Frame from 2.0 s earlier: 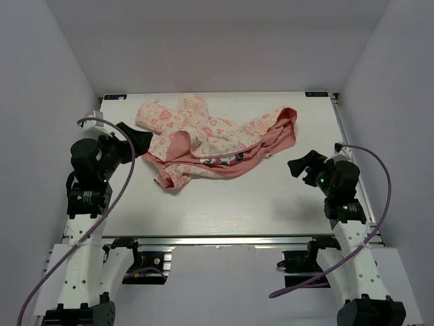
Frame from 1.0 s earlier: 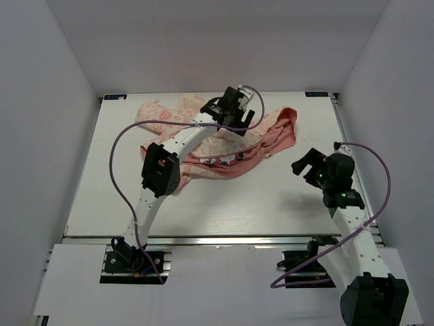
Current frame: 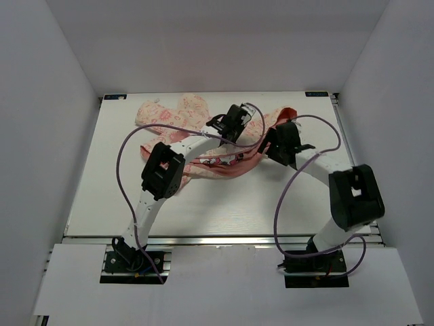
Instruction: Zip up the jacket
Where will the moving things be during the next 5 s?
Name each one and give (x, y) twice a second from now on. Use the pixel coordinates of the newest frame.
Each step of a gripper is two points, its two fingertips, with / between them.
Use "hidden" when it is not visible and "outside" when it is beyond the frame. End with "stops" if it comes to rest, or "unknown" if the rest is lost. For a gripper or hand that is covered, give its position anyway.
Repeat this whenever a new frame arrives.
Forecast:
pink Snoopy jacket: (212, 143) (212, 143) (215, 144) (220, 144) (229, 134) (250, 108) (255, 166) (260, 169) (255, 166) (246, 158) (232, 143)
robot's left gripper: (230, 136)/(230, 136) (231, 130)/(245, 145) (237, 135)/(250, 150) (246, 140)/(246, 140) (225, 91)/(225, 91) (143, 49)/(143, 49) (204, 67)/(204, 67) (186, 119)/(205, 118) (166, 144)/(188, 138) (182, 185)/(202, 180) (155, 161)/(173, 151)
robot's right gripper: (259, 150)/(275, 158) (264, 152)/(268, 154) (270, 156)/(270, 156) (278, 158)/(278, 158) (306, 123)/(306, 123) (381, 65)/(381, 65) (336, 66)/(336, 66) (268, 116)/(285, 118) (278, 158)/(298, 165) (261, 189)/(281, 192) (237, 160)/(256, 162)

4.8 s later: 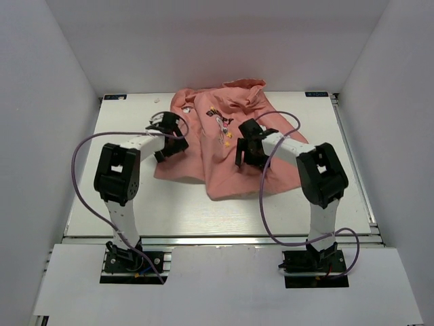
pink Snoopy jacket: (232, 143) (232, 144) (232, 144) (231, 144) (225, 145) (220, 146) (229, 149) (232, 156) stops
robot's left gripper: (164, 160)/(182, 151) (145, 161)/(162, 148) (145, 187)/(161, 173) (158, 166)/(158, 166) (147, 167)/(147, 167) (154, 163)/(154, 163) (230, 168)/(230, 168) (217, 202)/(237, 214) (194, 179)/(215, 178) (217, 187)/(226, 186) (218, 193)/(220, 193)
robot's right gripper: (240, 166)/(259, 168) (259, 149)/(278, 154) (300, 167)/(316, 179) (309, 166)/(311, 168) (263, 154)/(263, 154) (234, 197)/(252, 186) (270, 181)/(291, 183) (264, 193)/(285, 193) (248, 190)/(267, 188) (244, 192)/(257, 190) (250, 194)/(250, 194)

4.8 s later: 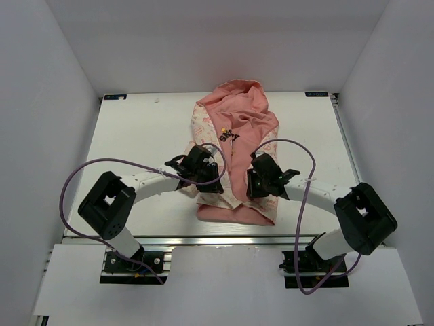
pink Snoopy jacket: (234, 156) (234, 157) (234, 158) (232, 162) (232, 162) (234, 151) (234, 146) stops
robot's left gripper: (218, 191)/(223, 191) (218, 195)/(218, 195) (217, 194)/(217, 194) (214, 200)/(214, 200) (216, 199)/(216, 199) (226, 183)/(226, 183) (210, 173)/(210, 173) (196, 179)/(196, 179) (195, 180)/(195, 180) stops
robot's right gripper: (247, 194)/(251, 193) (255, 190)/(255, 190) (252, 190)/(252, 190) (221, 218)/(223, 216) (227, 234)/(245, 224) (250, 206)/(268, 206) (246, 190)/(261, 189) (229, 194)/(244, 195) (236, 192)/(240, 192) (238, 196)/(247, 196) (232, 197)/(245, 197)

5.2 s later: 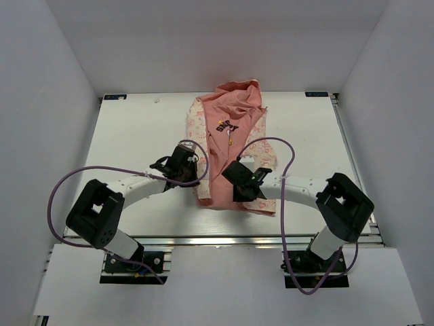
pink Snoopy jacket: (231, 147) (231, 147) (231, 147) (231, 148) (230, 148) (230, 148) (229, 150) (227, 153) stops
robot's left gripper: (198, 182)/(198, 182) (198, 182)/(198, 182) (200, 183)/(200, 183) (200, 187)/(214, 187) (203, 201)/(216, 200) (211, 200)/(212, 200) (217, 189)/(217, 189) (219, 179)/(219, 179) (219, 176)/(219, 176) stops
robot's right gripper: (237, 198)/(242, 198) (233, 195)/(241, 195) (239, 197)/(239, 197) (238, 198)/(238, 198) (237, 198)/(237, 198) (237, 196)/(237, 196) (234, 193)/(234, 193) (234, 184)/(234, 184) (234, 180)/(234, 180) (232, 178)/(232, 178) (231, 178)/(231, 178)

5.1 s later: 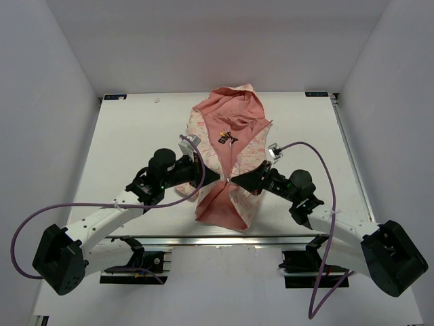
robot's left gripper: (219, 176)/(219, 176) (220, 178)/(220, 178) (221, 184)/(221, 184) (217, 184)/(223, 187) (222, 186)/(224, 187) (222, 185)/(222, 185) (218, 186)/(218, 186) (218, 189)/(218, 189) (217, 192)/(217, 192) (217, 194)/(220, 195) (214, 189)/(225, 193)
robot's right gripper: (231, 178)/(231, 178) (231, 176)/(231, 176) (228, 176)/(228, 176) (228, 181)/(228, 181) (228, 184)/(228, 184) (226, 183)/(226, 183) (225, 181)/(225, 181) (222, 182)/(222, 182) (223, 191)/(223, 190) stops

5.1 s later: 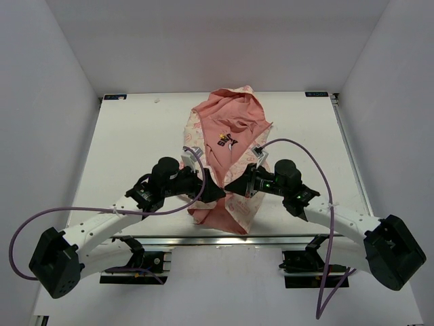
robot's left gripper: (211, 188)/(225, 194) (194, 180)/(213, 185) (200, 202)/(215, 203) (211, 190)/(221, 190) (215, 188)/(219, 188) (215, 194)/(222, 192) (219, 190)/(222, 190) (220, 192)/(220, 192) (220, 195)/(220, 195) stops

